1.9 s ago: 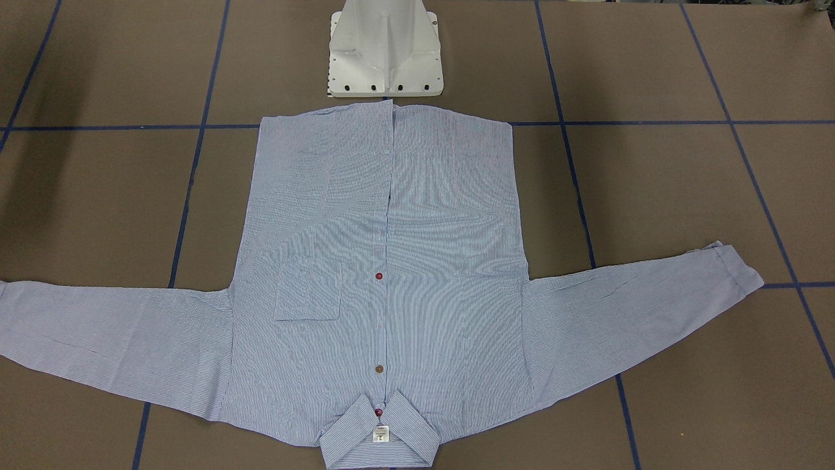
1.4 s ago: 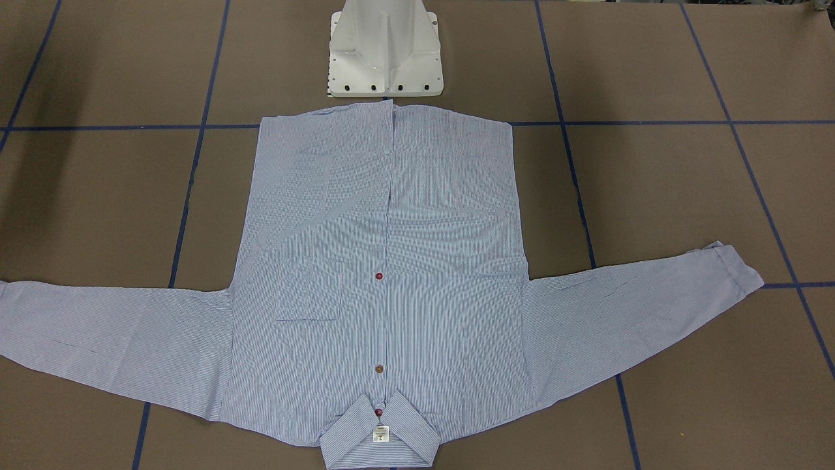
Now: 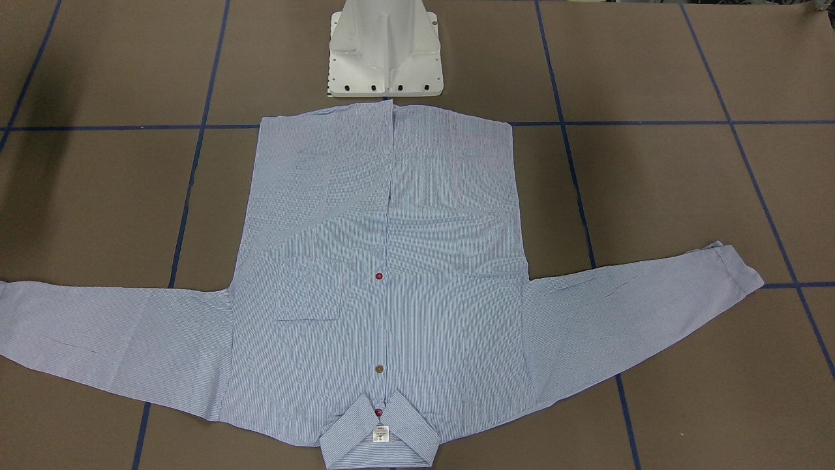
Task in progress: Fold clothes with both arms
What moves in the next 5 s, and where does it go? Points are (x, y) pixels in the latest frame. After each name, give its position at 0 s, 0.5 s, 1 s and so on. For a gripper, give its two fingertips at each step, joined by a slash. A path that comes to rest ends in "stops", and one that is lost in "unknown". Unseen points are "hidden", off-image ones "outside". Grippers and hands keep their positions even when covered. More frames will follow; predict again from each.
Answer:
light blue striped shirt: (376, 289) (376, 289) (376, 289) (376, 289) (376, 289) (376, 289) (376, 289) (376, 289) (380, 288) (394, 288) (405, 286)
robot's right gripper: outside outside outside outside outside (1, 293)/outside (6, 294)/outside (3, 295)/outside (16, 296)/(16, 296) (94, 323)/(94, 323) (266, 327)/(266, 327)

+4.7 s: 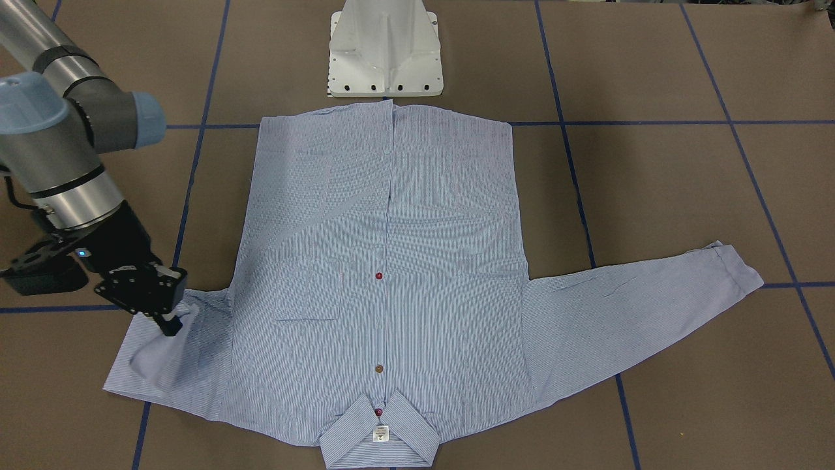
light blue striped shirt: (399, 287) (409, 286) (418, 284) stops
robot's left gripper: outside outside outside outside outside outside outside outside/(819, 214) (786, 247)/(747, 238) (745, 250)/(714, 244) (739, 252)/(711, 247)
robot's right gripper: (167, 331)/(167, 331) (330, 320)/(330, 320) (429, 309)/(429, 309) (457, 292)/(457, 292) (474, 280)/(466, 280) (485, 284)/(431, 279) (338, 300)/(272, 299) (93, 264)/(15, 276) outside outside outside

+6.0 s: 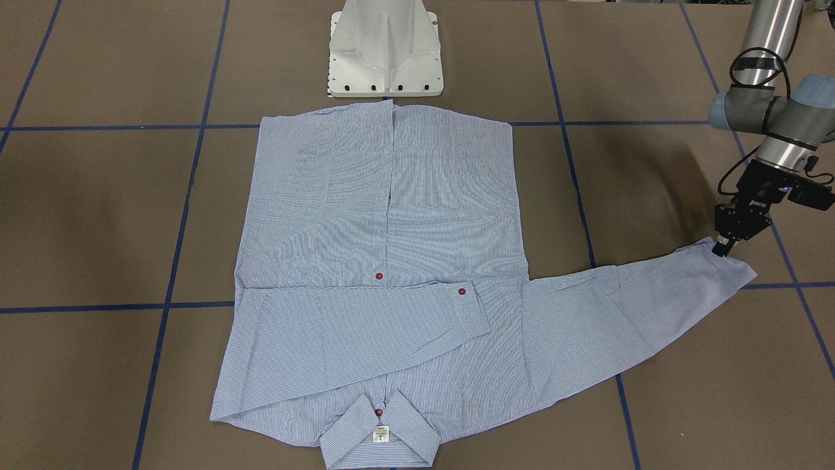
light blue striped shirt: (421, 283) (413, 282) (405, 281) (396, 280) (387, 278) (384, 278) stops
robot's left gripper: (717, 256)/(716, 256) (694, 237)/(694, 237) (616, 235)/(615, 234) (464, 257)/(463, 257) (387, 256)/(386, 256) (356, 251)/(355, 250) (332, 233)/(331, 233) (328, 225)/(305, 215) (373, 234)/(326, 210) (445, 207)/(400, 175) (538, 160)/(494, 135)
robot's right gripper: outside outside outside outside outside outside outside outside (15, 208)/outside (165, 170)/(103, 173) (241, 112)/(191, 111)

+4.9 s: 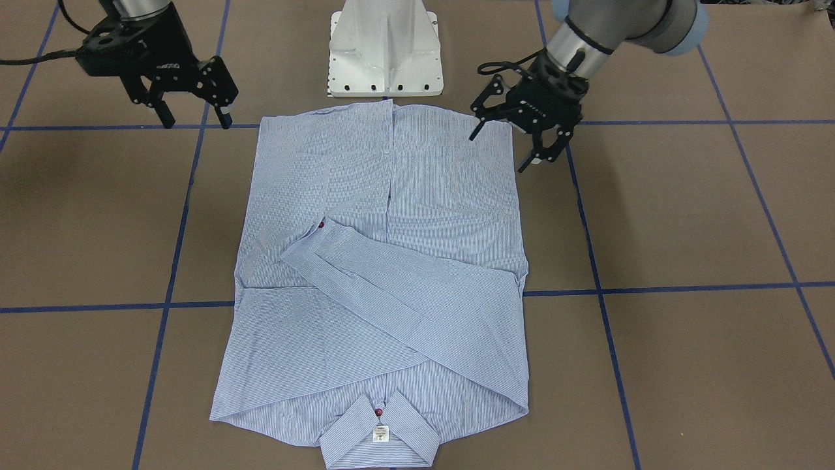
robot's left gripper: (518, 170)/(474, 141) (530, 147)/(487, 131) (520, 128)/(481, 119) (521, 128)/(486, 120) (518, 132)/(490, 128) (519, 135)/(493, 132) (517, 135)/(495, 133) (512, 134)/(496, 133) (512, 134)/(497, 133) (510, 131)/(496, 130) (504, 128)/(498, 128)
robot's right gripper: (228, 128)/(175, 127) (259, 101)/(212, 98) (257, 102)/(213, 102) (248, 111)/(206, 112) stops

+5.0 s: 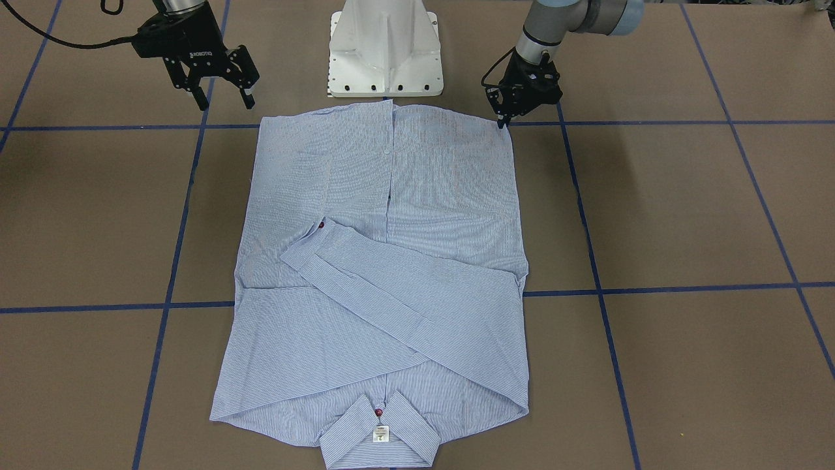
robot's left gripper: (504, 128)/(498, 128) (497, 123)/(496, 123) (493, 120)/(492, 120) (491, 119)/(491, 119) (492, 119)/(491, 119) (492, 119)/(491, 119) (492, 119)/(491, 119) (492, 119)/(491, 119) (491, 119)/(491, 119) (491, 118)/(490, 118) (483, 83)/(483, 83)
robot's right gripper: (251, 109)/(208, 110) (257, 104)/(216, 106) (263, 107)/(228, 107) (277, 122)/(248, 121) (278, 127)/(253, 126) (279, 126)/(255, 124) (278, 125)/(257, 123) (279, 126)/(258, 124) (277, 127)/(256, 124) (273, 125)/(272, 125) (273, 95)/(272, 95)

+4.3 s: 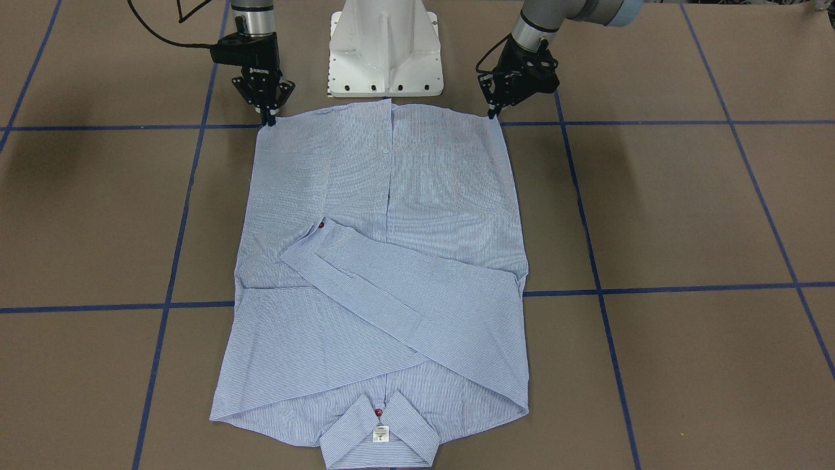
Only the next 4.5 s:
light blue striped shirt: (380, 278) (378, 271) (381, 267) (387, 263) (394, 260) (396, 261) (395, 267) (394, 272) stops
robot's left gripper: (491, 119)/(491, 119) (487, 107)/(486, 107) (494, 27)/(493, 26) (514, 29)/(513, 29) (539, 140)/(538, 140) (561, 220)/(560, 220) (545, 263)/(543, 263) (539, 305)/(537, 305) (546, 312)/(544, 312) (552, 314)/(545, 313)
robot's right gripper: (274, 127)/(266, 126) (276, 116)/(276, 116) (262, 51)/(262, 51) (258, 35)/(258, 35) (265, 117)/(264, 117) (237, 221)/(236, 221) (250, 274)/(249, 274) (251, 312)/(250, 311) (241, 317)/(240, 316) (231, 320)/(229, 320)

